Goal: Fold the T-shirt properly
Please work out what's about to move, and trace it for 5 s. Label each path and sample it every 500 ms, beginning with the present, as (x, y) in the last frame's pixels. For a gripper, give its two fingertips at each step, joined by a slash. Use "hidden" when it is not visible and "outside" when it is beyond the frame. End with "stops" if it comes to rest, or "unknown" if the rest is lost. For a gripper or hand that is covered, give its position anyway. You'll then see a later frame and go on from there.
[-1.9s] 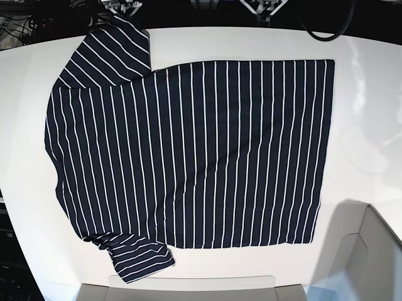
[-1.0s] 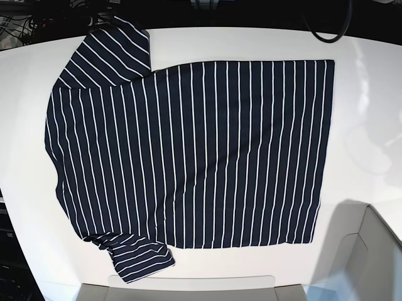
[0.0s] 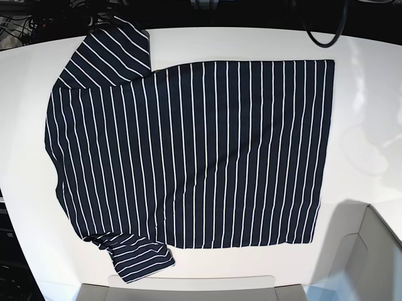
navy T-shirt with white stripes: (185, 152) (185, 152) (185, 152) (185, 152) (185, 152) (185, 152) (185, 152) (185, 152) (185, 152) (187, 147) (188, 144)
left gripper: outside outside (59, 44)/(72, 46) (71, 58)/(83, 61) (100, 65)/(106, 64) (106, 66)/(110, 65) (104, 67)/(109, 66) (109, 67)/(113, 65) (112, 64)/(116, 62) (107, 58)/(111, 56) (98, 59)/(102, 58)
right gripper: outside outside outside outside (312, 44)/(323, 40) (323, 54)/(332, 53) (334, 67)/(341, 70) (325, 79)/(330, 81) (321, 83)/(326, 84) (323, 73)/(328, 74) (327, 63)/(331, 65)

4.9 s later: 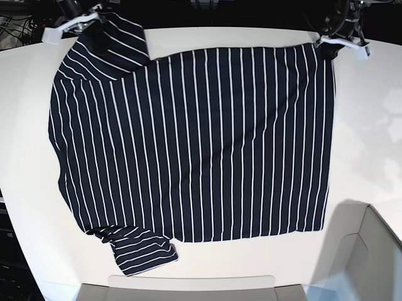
navy T-shirt with white stripes: (187, 143) (189, 149) (191, 156) (191, 162) (191, 166) (191, 169) stops
left gripper: (99, 55)/(104, 53) (93, 79)/(97, 77) (88, 104)/(92, 102) (88, 133)/(93, 131) (93, 150)/(97, 148) (96, 165)/(101, 162) (98, 175)/(106, 173) (97, 180)/(108, 178) (88, 167)/(99, 163) (88, 153)/(96, 148) (90, 137)/(95, 134)
right gripper: (325, 58)/(329, 60) (334, 83)/(338, 84) (341, 106)/(345, 108) (338, 125)/(342, 127) (334, 140)/(338, 142) (332, 151)/(335, 154) (335, 159)/(340, 162) (333, 162)/(341, 167) (307, 155)/(317, 159) (301, 148)/(310, 152) (299, 141)/(308, 146)

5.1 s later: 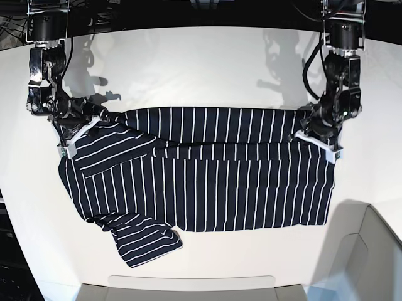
navy T-shirt with white stripes: (191, 170) (190, 165) (191, 154) (192, 141) (193, 129) (203, 121) (212, 114) (218, 109) (218, 109) (216, 106) (215, 104)
left gripper: (90, 134)/(95, 131) (85, 131)/(89, 128) (82, 121)/(86, 118) (80, 109)/(84, 106) (78, 98)/(82, 95) (74, 95)/(80, 91) (70, 92)/(78, 86) (74, 106)/(83, 101) (90, 139)/(98, 133) (104, 139)/(111, 133) (117, 139)/(123, 133)
right gripper: (299, 140)/(307, 144) (300, 132)/(305, 135) (299, 111)/(304, 114) (298, 87)/(302, 91) (298, 63)/(301, 67) (311, 63)/(315, 68) (325, 64)/(329, 68) (338, 69)/(342, 73) (345, 77)/(352, 83) (342, 82)/(349, 87) (339, 86)/(345, 92)

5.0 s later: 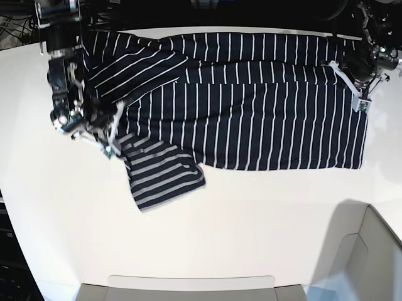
left gripper: (117, 139)/(123, 133) (115, 156)/(121, 147) (113, 173)/(118, 162) (124, 184)/(130, 173) (136, 191)/(142, 182) (129, 191)/(134, 181) (129, 185)/(134, 174) (130, 186)/(135, 175) (130, 186)/(136, 175) (131, 186)/(137, 175) (134, 182)/(138, 175)
right gripper: (339, 86)/(345, 92) (336, 86)/(343, 92) (333, 85)/(340, 92) (332, 87)/(339, 94) (333, 92)/(340, 98) (327, 94)/(334, 100) (328, 95)/(335, 102) (334, 121)/(341, 129) (340, 147)/(347, 156) (343, 154)/(349, 163) (337, 156)/(342, 163)

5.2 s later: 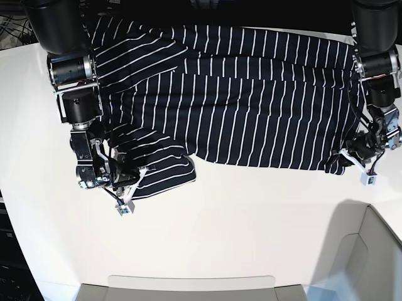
navy T-shirt with white stripes: (211, 100) (205, 111) (210, 137) (210, 134) (208, 120) (203, 116) (201, 115) (199, 108) (201, 108) (203, 108) (205, 108)
left gripper: (136, 179)/(139, 175) (126, 212)/(129, 208) (125, 232)/(128, 227) (132, 222)/(136, 217) (122, 199)/(125, 194) (110, 187)/(114, 183) (105, 171)/(109, 166) (100, 143)/(104, 138) (101, 130)/(106, 125) (103, 118)/(109, 111) (104, 108)/(111, 100)
right gripper: (334, 159)/(337, 164) (344, 161)/(347, 165) (349, 164)/(352, 168) (348, 163)/(352, 167) (361, 143)/(364, 147) (361, 128)/(365, 132) (363, 115)/(366, 120) (355, 96)/(358, 101) (357, 90)/(361, 96) (359, 85)/(363, 91) (361, 82)/(366, 89)

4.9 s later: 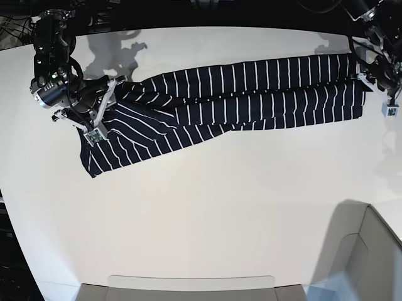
navy T-shirt with white stripes: (205, 108) (205, 108) (205, 108) (206, 108) (208, 109) (210, 110) (211, 110) (217, 109) (229, 114) (196, 114) (196, 114)
left gripper: (104, 108)/(111, 100) (104, 107)/(111, 100) (105, 107)/(112, 100) (104, 107)/(111, 100) (104, 108)/(111, 100) (108, 109)/(116, 101) (111, 112)/(120, 105) (111, 115)/(121, 108) (116, 119)/(127, 112) stops
right gripper: (361, 80)/(365, 87) (363, 88)/(370, 98) (369, 93)/(376, 104) (358, 92)/(363, 100) (351, 91)/(355, 97) (350, 94)/(353, 99) (352, 98)/(356, 103) (361, 103)/(364, 108) (374, 120)/(378, 125) (305, 117)/(308, 122) (244, 122)/(247, 127)

